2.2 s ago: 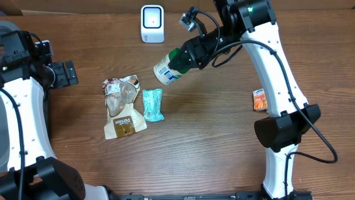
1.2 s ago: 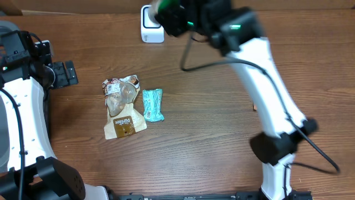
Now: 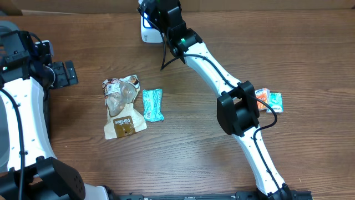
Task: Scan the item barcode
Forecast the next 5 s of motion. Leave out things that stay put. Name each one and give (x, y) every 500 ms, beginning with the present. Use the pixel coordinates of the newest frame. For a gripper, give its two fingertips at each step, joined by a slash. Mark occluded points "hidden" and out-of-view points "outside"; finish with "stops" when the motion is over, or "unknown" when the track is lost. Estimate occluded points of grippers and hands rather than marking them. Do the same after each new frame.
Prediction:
white jar with green lid: hidden (188, 16) (230, 53) (243, 72) (247, 83) (247, 83) (247, 83) (247, 83) (247, 83) hidden (247, 83)
robot's right gripper: (154, 11)/outside (173, 21)/(188, 10) (229, 52)/(246, 50) (241, 77)/(256, 77) (240, 73)/(262, 74) (190, 61)/(204, 60) (151, 84)/(153, 84) (142, 98)/(143, 97) (165, 88)/(169, 87) (175, 94)/(187, 96) (160, 110)/(170, 112)

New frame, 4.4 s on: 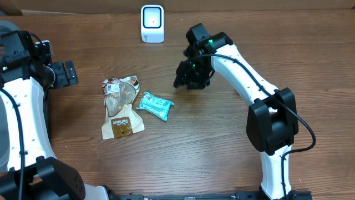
long teal packet: (155, 106) (154, 106) (158, 100) (172, 84) (183, 82) hidden hidden (157, 4) (154, 8) hidden (244, 55)
robot's right gripper: (176, 88)/(187, 90) (161, 110)/(171, 112) (162, 106)/(165, 107) (181, 87)/(181, 87) (193, 80)/(193, 80) (188, 39)/(188, 39) outside (163, 5)/(163, 5) (156, 8)/(156, 8) (191, 14)/(191, 14) (259, 58)/(259, 58)

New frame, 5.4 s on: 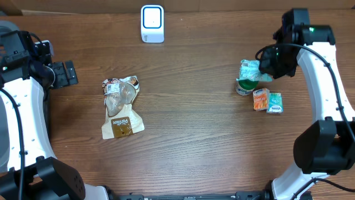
long teal packet: (256, 71) (234, 75) (235, 101) (237, 107) (238, 106) stops
beige and brown snack pouch: (121, 108) (121, 108) (121, 108) (121, 108) (121, 108) (121, 108) (121, 108) (124, 107) (141, 104) (151, 102) (155, 100)
robot's right gripper: (263, 72)/(263, 72) (241, 75)/(241, 75) (242, 103)/(242, 103) (253, 100)/(264, 105) (208, 75)/(222, 78) (143, 81)/(160, 80) (128, 100)/(142, 100) (125, 109)/(125, 109) (151, 101)/(154, 101) (160, 94)/(174, 96) (152, 99)/(165, 101)

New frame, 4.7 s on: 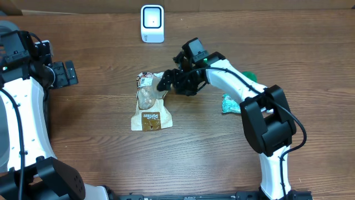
beige and brown snack pouch: (151, 102) (157, 98) (163, 95) (166, 81) (180, 71) (177, 42) (174, 14) (177, 9) (183, 16) (197, 46) (210, 75)
robot's right gripper: (158, 90)/(175, 93) (154, 100)/(165, 102) (165, 93)/(165, 94) (172, 84)/(172, 84) (183, 72)/(183, 72) (175, 7)/(175, 7) (173, 9)/(173, 9) (173, 12)/(173, 12) (177, 13)/(177, 13) (218, 43)/(218, 43) (219, 80)/(219, 80)

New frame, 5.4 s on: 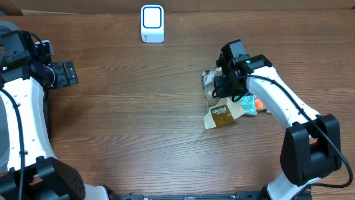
beige and brown snack pouch: (221, 98) (214, 99) stops
robot's right gripper: (218, 93)/(225, 92) (218, 81)/(229, 79) (219, 76)/(229, 73) (218, 77)/(229, 73) (224, 91)/(255, 79) (233, 78)/(267, 67) (246, 87)/(280, 76) (233, 121)/(261, 107) (229, 125)/(255, 111) stops

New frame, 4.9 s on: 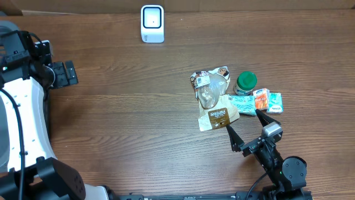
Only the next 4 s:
robot's left gripper: (42, 82)/(73, 75) (42, 103)/(78, 96) (71, 102)/(106, 101) (88, 115)/(119, 116) stops

